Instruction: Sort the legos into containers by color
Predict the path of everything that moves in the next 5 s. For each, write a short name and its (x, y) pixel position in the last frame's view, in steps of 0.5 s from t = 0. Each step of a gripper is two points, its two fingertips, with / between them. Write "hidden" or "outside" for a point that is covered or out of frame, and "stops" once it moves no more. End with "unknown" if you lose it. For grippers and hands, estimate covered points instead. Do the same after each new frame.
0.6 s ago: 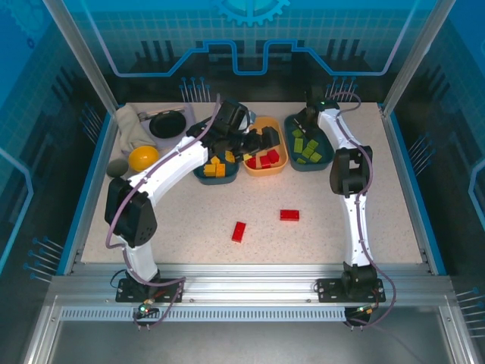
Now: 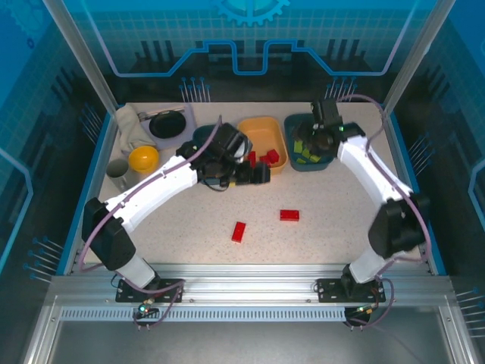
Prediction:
red lego brick: (239, 232) (239, 232) (239, 231) (240, 226) hidden hidden hidden (264, 146) stops
robot's left gripper: (241, 182)/(266, 180) (225, 231)/(248, 235) (230, 235)/(247, 239) (232, 234)/(241, 237) (252, 188)/(261, 189) (258, 147)/(266, 146) (257, 144)/(265, 142) (257, 147)/(269, 143) (249, 131)/(268, 123) (220, 198)/(242, 192) (219, 201)/(241, 196)
robot's right gripper: (296, 136)/(309, 146) (277, 215)/(294, 212) (279, 219)/(296, 216) (278, 218)/(295, 214) (289, 191)/(305, 192) (294, 159)/(308, 164) (293, 148)/(308, 154) (296, 152)/(311, 158) (279, 196)/(302, 194) (274, 219)/(300, 215) (280, 216)/(298, 215)

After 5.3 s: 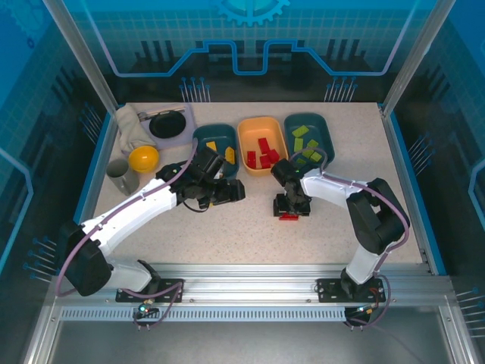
red lego brick: (289, 215) (265, 169) (253, 149) (246, 139) stops
robot's left gripper: (218, 201)/(240, 196) (212, 193)/(235, 187) (203, 175)/(229, 168) (196, 172)/(222, 165) (192, 173)/(219, 165) (187, 175)/(215, 167) (171, 185)/(200, 178) (144, 197)/(174, 196) (149, 185)/(175, 182) (153, 174)/(178, 171) (152, 172)/(178, 169)
robot's right gripper: (281, 215)/(297, 215) (261, 164)/(276, 169) (242, 136)/(254, 146) (243, 133)/(252, 144) (243, 130)/(254, 146) (253, 115)/(268, 132) (297, 170)/(325, 175) (335, 193)/(363, 199) (327, 175)/(353, 177) (315, 171)/(340, 168) (314, 169)/(339, 166)

